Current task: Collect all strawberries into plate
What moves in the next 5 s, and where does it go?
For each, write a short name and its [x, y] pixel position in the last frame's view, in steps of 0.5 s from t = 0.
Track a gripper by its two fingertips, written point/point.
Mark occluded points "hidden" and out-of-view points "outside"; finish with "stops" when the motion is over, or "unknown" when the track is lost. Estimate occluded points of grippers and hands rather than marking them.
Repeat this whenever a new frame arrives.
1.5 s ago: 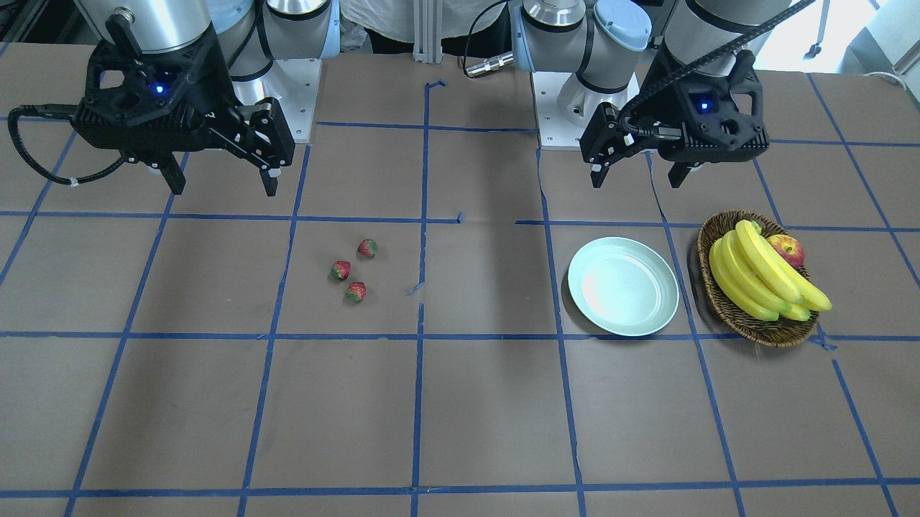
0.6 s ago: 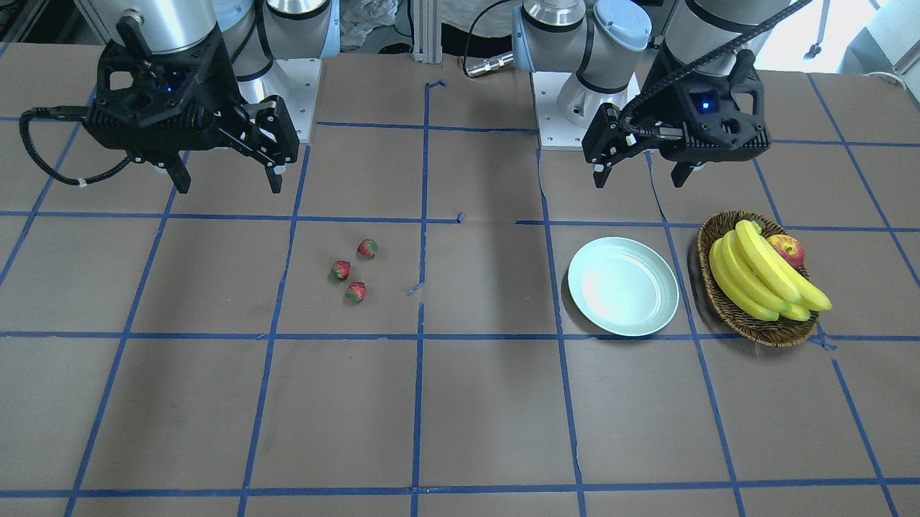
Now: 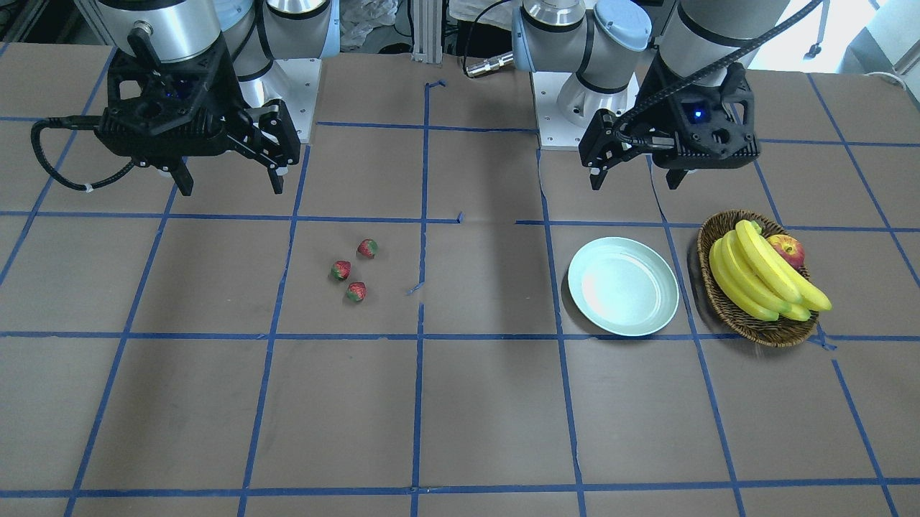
red strawberry: [355, 292] [355, 292] [355, 292] [355, 292] [355, 292] [355, 292] hidden hidden hidden [474, 283] [474, 283]
robot's right gripper: [277, 190]/[194, 192] [302, 214]/[227, 216] [360, 275]/[304, 281] [381, 290]/[331, 297] [377, 295]/[336, 299] [376, 291]/[339, 292] [368, 293]/[350, 293] [431, 287]/[413, 287] [486, 274]/[466, 274] [467, 267]/[417, 266] [396, 253]/[348, 250]

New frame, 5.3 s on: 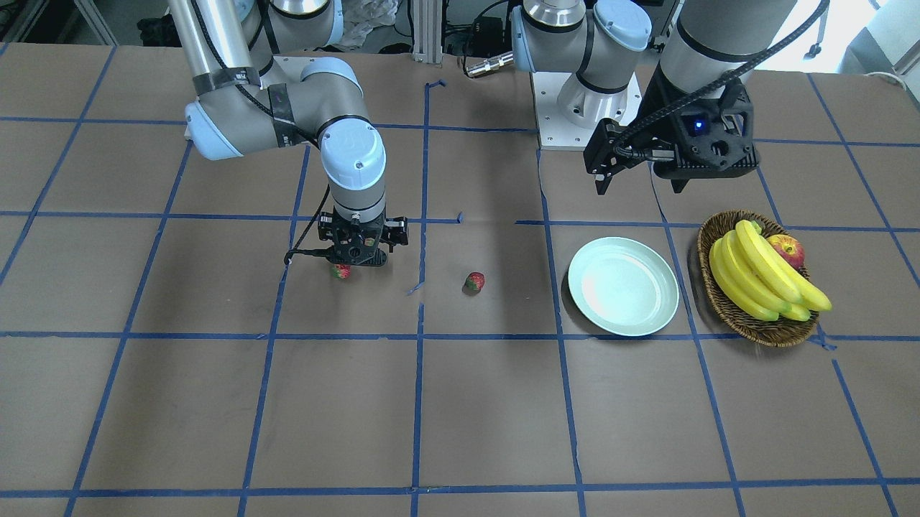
robot's right gripper: [391, 248]/[345, 245] [384, 250]/[356, 248] [398, 259]/[381, 258] [462, 268]/[444, 267] [475, 265]/[435, 264] [426, 281]/[375, 286] [375, 275]/[328, 279] [364, 268]/[326, 271] [365, 279]/[347, 280] [438, 297]/[420, 296] [470, 297]/[445, 296]

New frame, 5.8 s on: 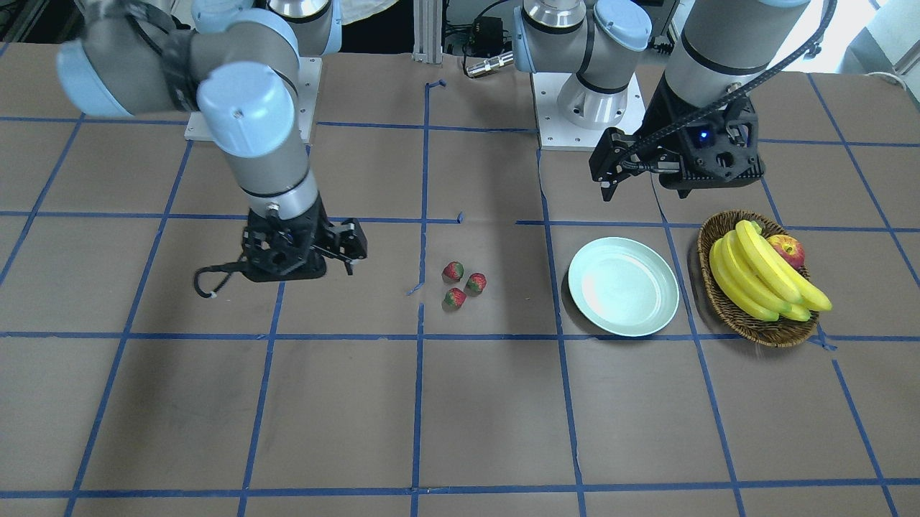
red strawberry: [474, 283] [474, 283] [474, 283] [474, 283] [474, 283] [474, 283] [474, 283] [474, 283] [538, 288] [605, 294] hidden
robot's left gripper: [679, 190]/[611, 194] [679, 191]/[611, 195] [672, 199]/[605, 203] [599, 252]/[540, 250] [530, 265]/[481, 258] [515, 278]/[471, 272] [508, 285]/[468, 280] [494, 284]/[474, 282] [523, 294]/[506, 293] [623, 291]/[604, 289] [634, 278]/[599, 277]
robot's right gripper: [351, 271]/[290, 276] [276, 186]/[200, 186] [271, 158]/[193, 159] [274, 161]/[196, 163] [277, 165]/[200, 168] [278, 172]/[202, 174] stops

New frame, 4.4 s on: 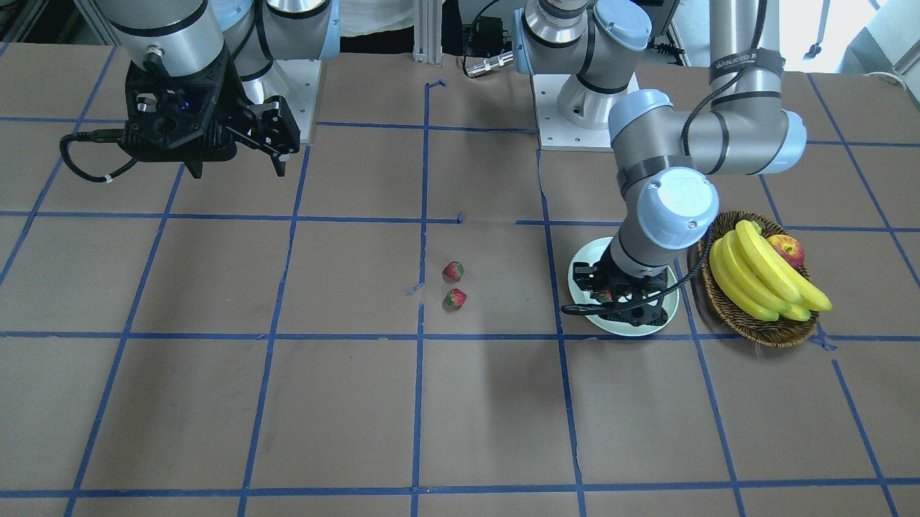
red strawberry: [605, 294] hidden hidden [618, 274] stops
robot's left gripper: [611, 294]/[592, 292] [634, 277]/[606, 276] [583, 289]/[534, 296] [504, 299]/[457, 307] [482, 302]/[442, 309] [472, 305]/[452, 308] [514, 303]/[497, 304] [612, 274]/[595, 275] [605, 269]/[573, 274] [538, 270]/[496, 280] [481, 272]/[443, 280]

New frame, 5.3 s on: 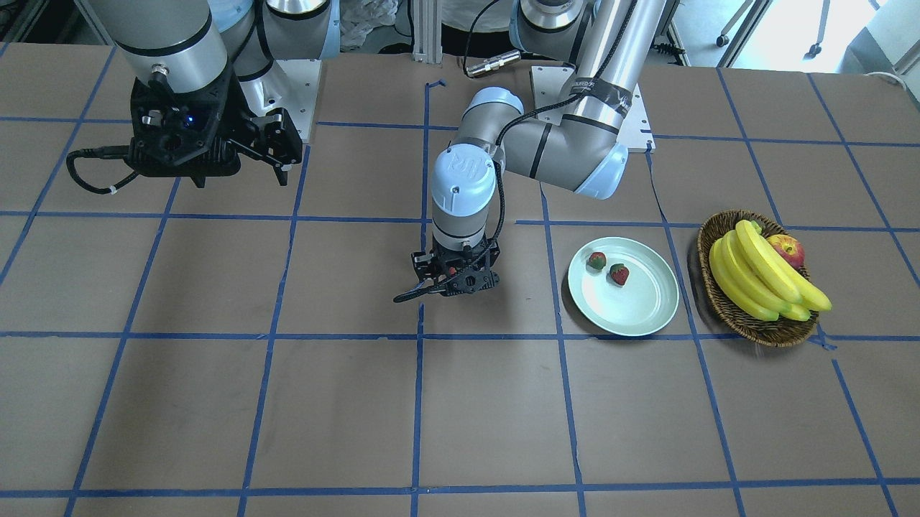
red strawberry: [453, 271] hidden hidden hidden hidden [585, 295] [587, 294] stops
robot's left gripper: [475, 273]/[440, 281] [468, 272]/[449, 277] [492, 281]/[475, 283] [592, 288]/[575, 289] [628, 281]/[609, 282] [674, 286]/[625, 283] [705, 293]/[649, 292] [655, 249]/[587, 249] [634, 221]/[562, 219] [635, 215]/[562, 212] [636, 206]/[563, 203]
robot's right gripper: [282, 181]/[207, 183] [281, 181]/[206, 183] [281, 182]/[205, 184] [281, 183]/[206, 185] [282, 183]/[206, 185] [282, 184]/[207, 185] [282, 183]/[206, 185] [282, 182]/[206, 184] [277, 194]/[198, 196] stops

